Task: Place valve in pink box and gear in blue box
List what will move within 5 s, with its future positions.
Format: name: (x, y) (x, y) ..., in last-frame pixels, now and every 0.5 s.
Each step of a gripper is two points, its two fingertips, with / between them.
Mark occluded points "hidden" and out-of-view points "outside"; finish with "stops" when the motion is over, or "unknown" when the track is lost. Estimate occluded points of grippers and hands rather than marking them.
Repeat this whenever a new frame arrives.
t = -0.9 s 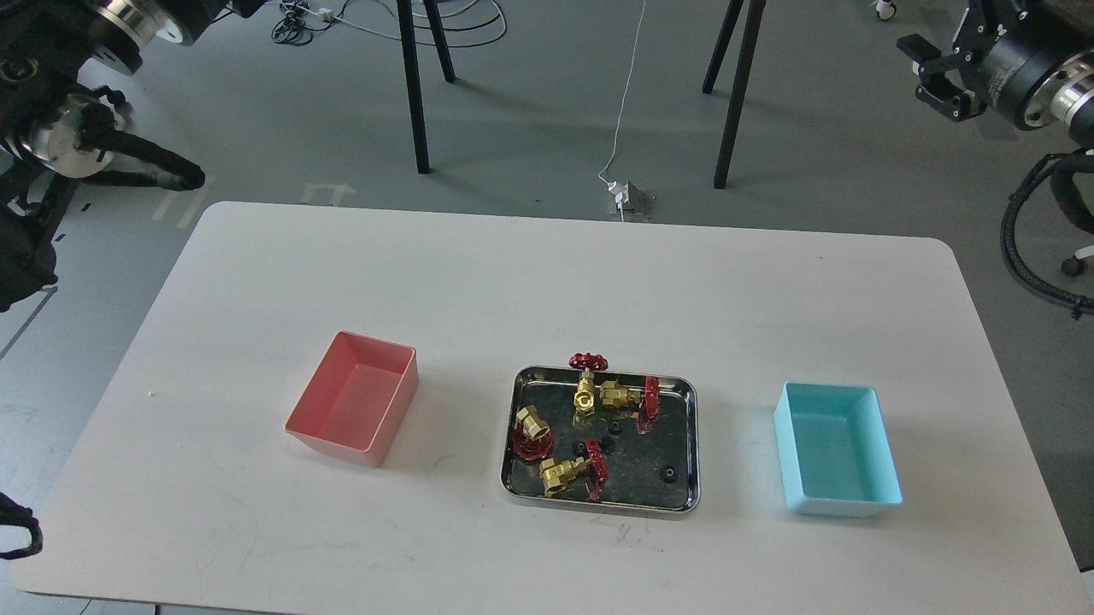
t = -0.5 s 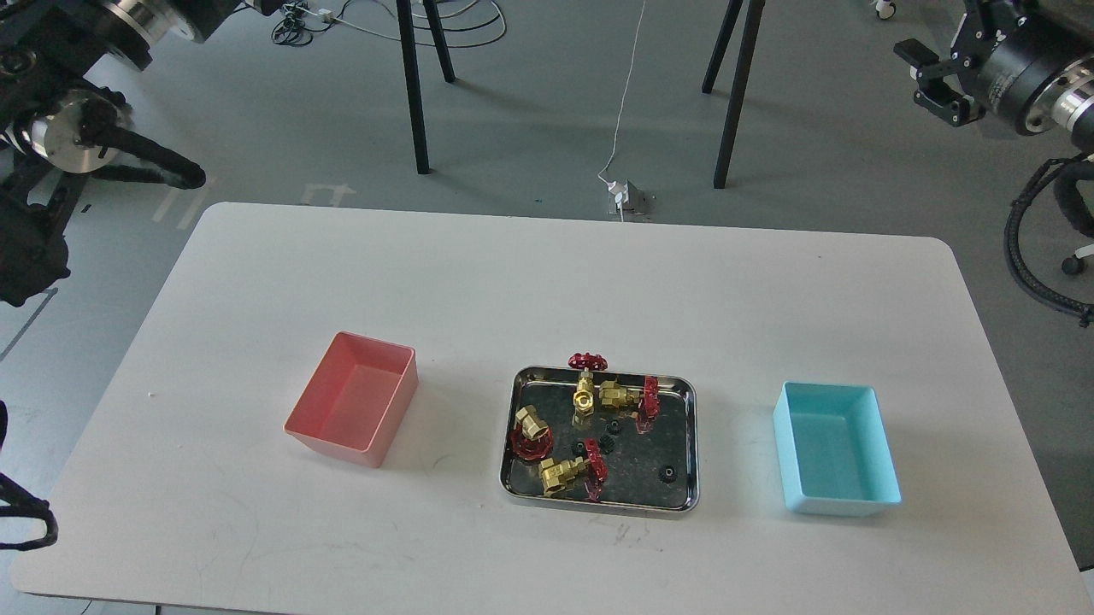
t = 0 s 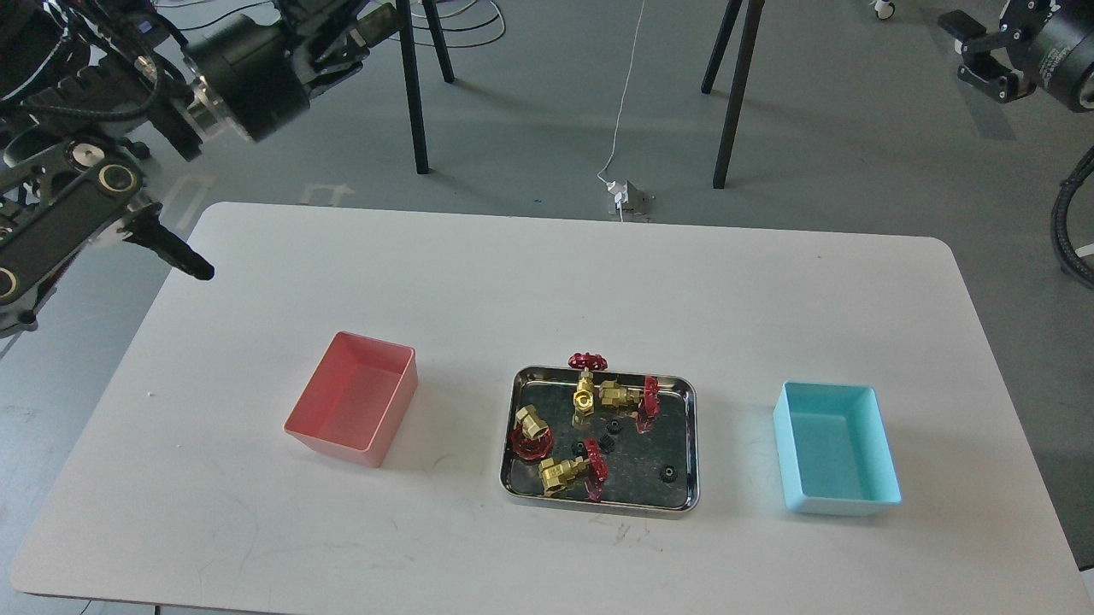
brass valve with red handwheel: (532, 434) (532, 434) (532, 434) (532, 434) (532, 434) (534, 414) (404, 355) (358, 370) (360, 391) (366, 398) (366, 398)
robot's left gripper: outside/(394, 20) (508, 257)/(463, 199) (577, 388)/(535, 341) (571, 435)/(528, 394) (555, 430)/(527, 403) (547, 417)/(539, 409) (404, 313)/(395, 306) (366, 374)/(352, 363) (388, 378)/(337, 345) (248, 50)/(212, 92) outside
robot's right gripper: outside/(940, 12) outside outside outside outside outside outside outside outside outside/(838, 39) (682, 400)/(726, 357)

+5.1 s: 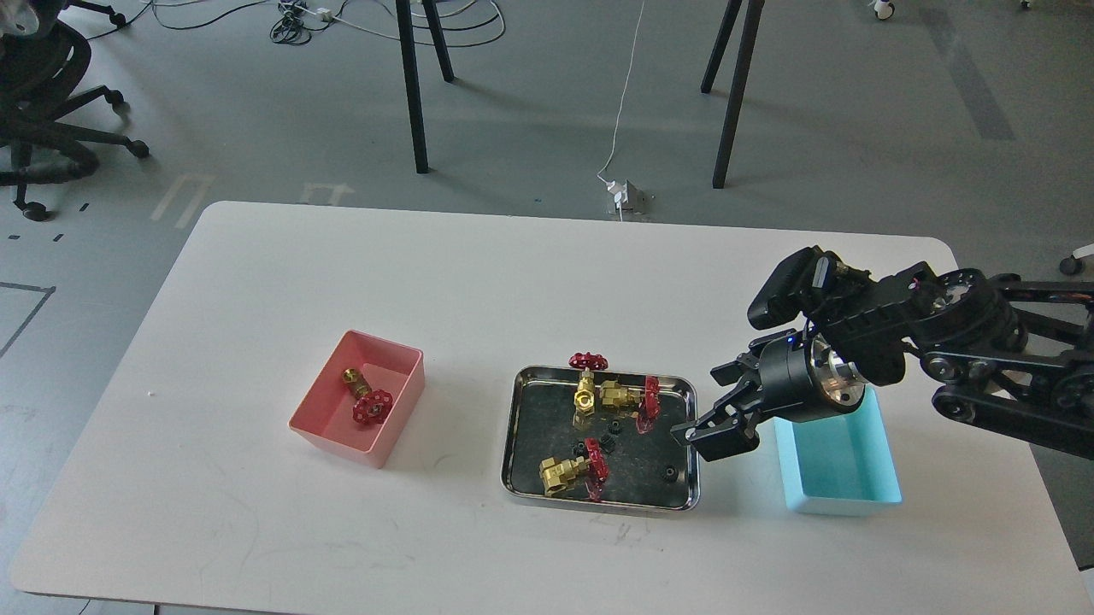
small black gear: (668, 473) (668, 473) (668, 473) hidden hidden hidden hidden (848, 428) (834, 450) (819, 471) (817, 475)
robot's right gripper: (677, 428)/(715, 376) (673, 502)/(694, 445) (660, 495)/(676, 447) (645, 496)/(659, 453) (654, 492)/(665, 460) (659, 476)/(662, 468) (668, 391)/(672, 384) (843, 426)/(853, 416) (794, 415)/(844, 382) outside/(862, 32) unknown

